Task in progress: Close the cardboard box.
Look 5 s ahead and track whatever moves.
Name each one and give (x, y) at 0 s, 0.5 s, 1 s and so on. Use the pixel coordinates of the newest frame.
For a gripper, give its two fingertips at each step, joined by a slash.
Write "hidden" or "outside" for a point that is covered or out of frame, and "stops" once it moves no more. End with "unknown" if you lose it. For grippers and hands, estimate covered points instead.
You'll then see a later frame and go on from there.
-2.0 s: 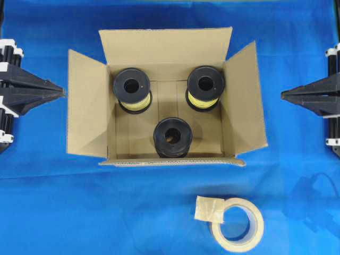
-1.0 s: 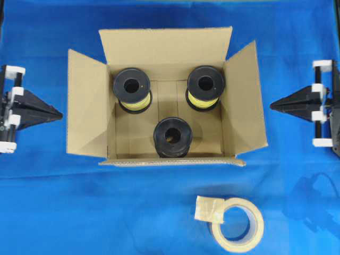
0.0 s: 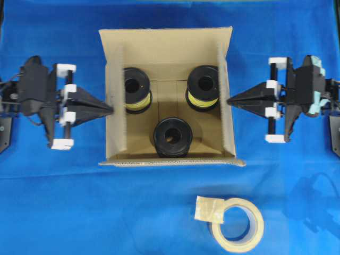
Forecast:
robot's left gripper: (111, 109)/(111, 112) (145, 97)/(145, 99) (152, 103)/(152, 105) (171, 86)/(171, 89) (188, 64)/(189, 67) (189, 66)/(190, 68) (190, 66)/(190, 68) (189, 66)/(190, 68) (189, 67)/(190, 69) (189, 68)/(190, 70) (190, 73)/(190, 75)
robot's right gripper: (230, 104)/(231, 100) (197, 103)/(197, 99) (191, 108)/(192, 105) (190, 108)/(191, 104) (190, 108)/(191, 104) (190, 109)/(190, 105) (191, 109)/(192, 105) (215, 134)/(215, 129) (235, 202)/(233, 197) (226, 192)/(224, 188) (221, 136)/(221, 132)

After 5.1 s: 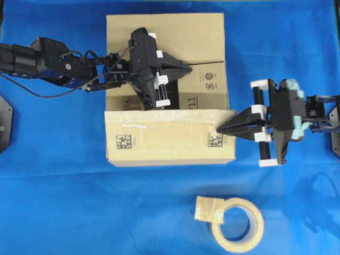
cardboard box: (169, 91) (169, 91) (169, 90) (169, 90) (169, 90) (169, 90) (169, 100) (169, 111) stops
robot's left gripper: (190, 73)/(190, 75) (190, 72)/(190, 74) (189, 70)/(190, 72) (183, 23)/(184, 25) outside (173, 6)/(174, 8) (174, 18)/(175, 21) (166, 61)/(166, 63) (155, 94)/(156, 96) (147, 104)/(147, 106) (145, 105)/(145, 107)
robot's right gripper: (220, 133)/(220, 129) (215, 135)/(215, 131) (215, 135)/(215, 131) (215, 135)/(215, 131) (214, 135)/(214, 131) (214, 135)/(214, 131) (214, 133)/(214, 129) (213, 132)/(213, 128) (213, 131)/(213, 127) (211, 121)/(212, 117) (211, 103)/(212, 100)

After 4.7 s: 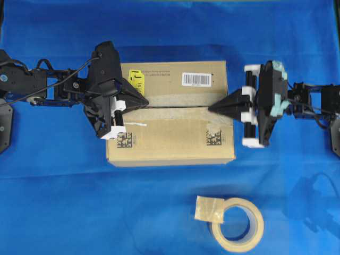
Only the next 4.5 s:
robot's left gripper: (145, 105)/(145, 107) (145, 105)/(145, 107) (144, 102)/(144, 104) (126, 107)/(126, 109) (122, 112)/(122, 114) stops
robot's right gripper: (211, 111)/(211, 107) (211, 104)/(211, 100) (213, 105)/(214, 102) stops

